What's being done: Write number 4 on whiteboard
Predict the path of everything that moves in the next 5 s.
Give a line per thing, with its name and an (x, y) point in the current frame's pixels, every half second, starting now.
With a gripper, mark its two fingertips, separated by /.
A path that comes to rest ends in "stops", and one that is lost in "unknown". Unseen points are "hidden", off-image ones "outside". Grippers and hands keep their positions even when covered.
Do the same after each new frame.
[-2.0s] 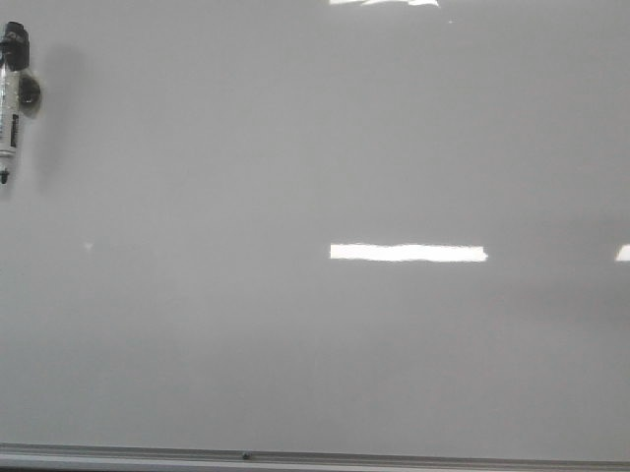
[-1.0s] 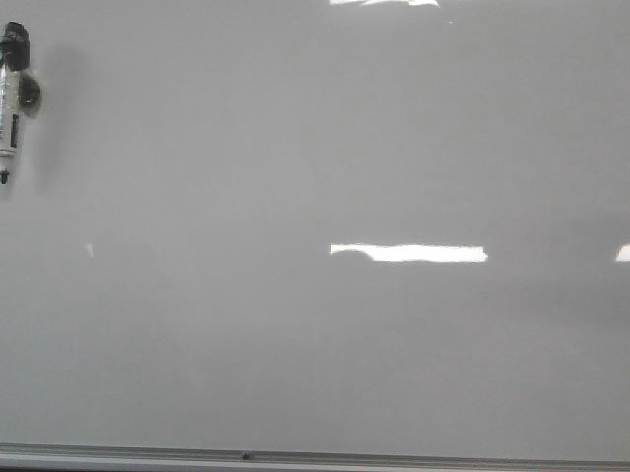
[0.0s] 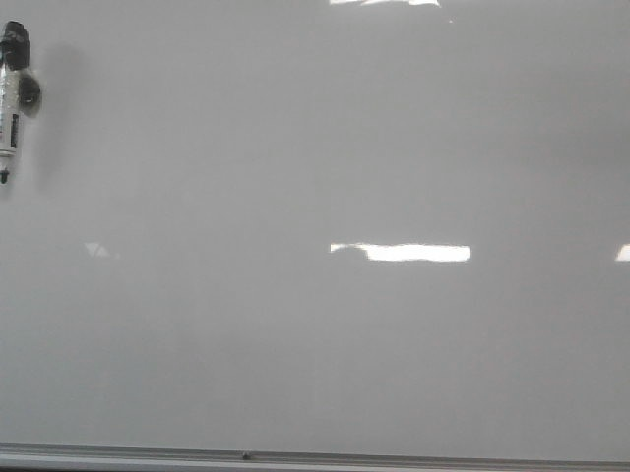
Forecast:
black and white marker with taped magnet: (13, 98) (13, 98) (13, 98) (13, 98) (13, 98) (12, 98) (11, 95) (1, 67) hidden (79, 14) (190, 40)
left gripper: outside outside outside outside outside outside (45, 95)/(26, 136) (18, 69)/(1, 116) outside (65, 61)/(91, 35) (159, 102)/(187, 77)

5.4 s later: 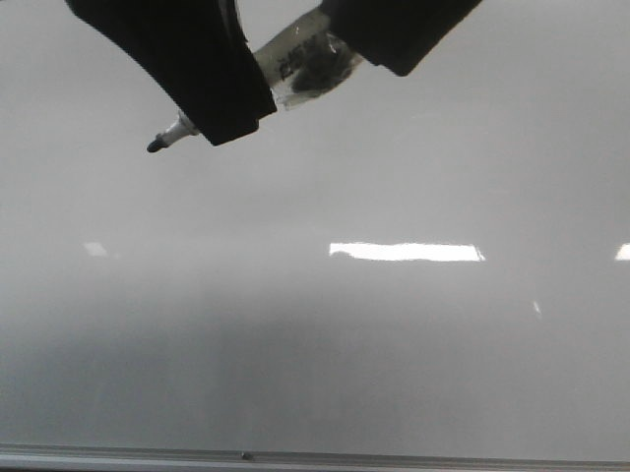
black and white marker with taped magnet: (279, 61) (317, 45) (355, 30) (467, 6) (610, 26) (568, 22) (513, 13) (467, 79) (522, 96) (547, 83) (502, 56)
left gripper: (234, 136)/(264, 110) (173, 83)/(197, 64) (111, 30)/(131, 18) outside outside outside outside outside outside outside outside
right gripper: (396, 69)/(341, 28) (434, 45)/(390, 16) (472, 21)/(439, 5) outside outside (606, 34)/(593, 10) (555, 24)/(543, 4) (501, 101)/(486, 78) (563, 122)/(545, 96) (592, 112)/(573, 83) (544, 89)/(527, 59)

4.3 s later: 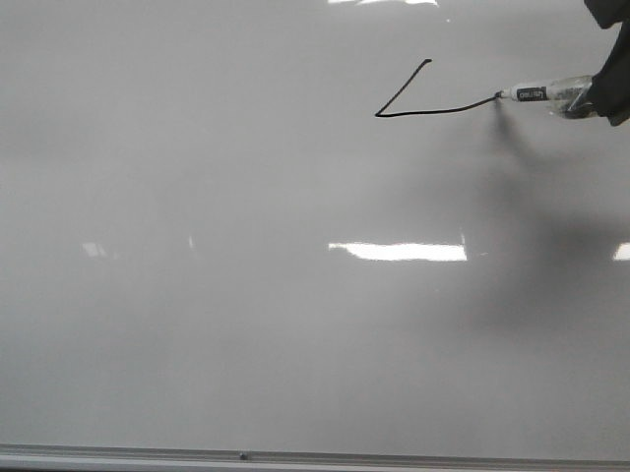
black and white marker with taped magnet: (565, 94) (521, 67) (484, 103) (484, 109) (484, 74) (485, 69) (486, 71) hidden hidden hidden hidden
left gripper: outside outside outside outside outside outside (463, 165)/(500, 116) outside outside outside (2, 86)/(0, 124)
right gripper: (611, 121)/(592, 93) (564, 98)/(546, 69) (531, 142)/(514, 112) (552, 157)/(526, 123) (609, 121)/(581, 59) (624, 118)/(597, 48) (626, 120)/(600, 49) outside outside outside outside

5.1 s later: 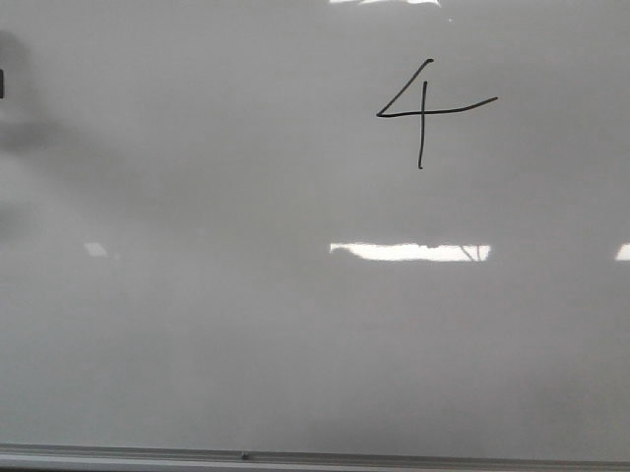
left gripper: (2, 86)/(0, 124) (9, 99)/(0, 137) outside outside outside outside outside outside outside outside outside

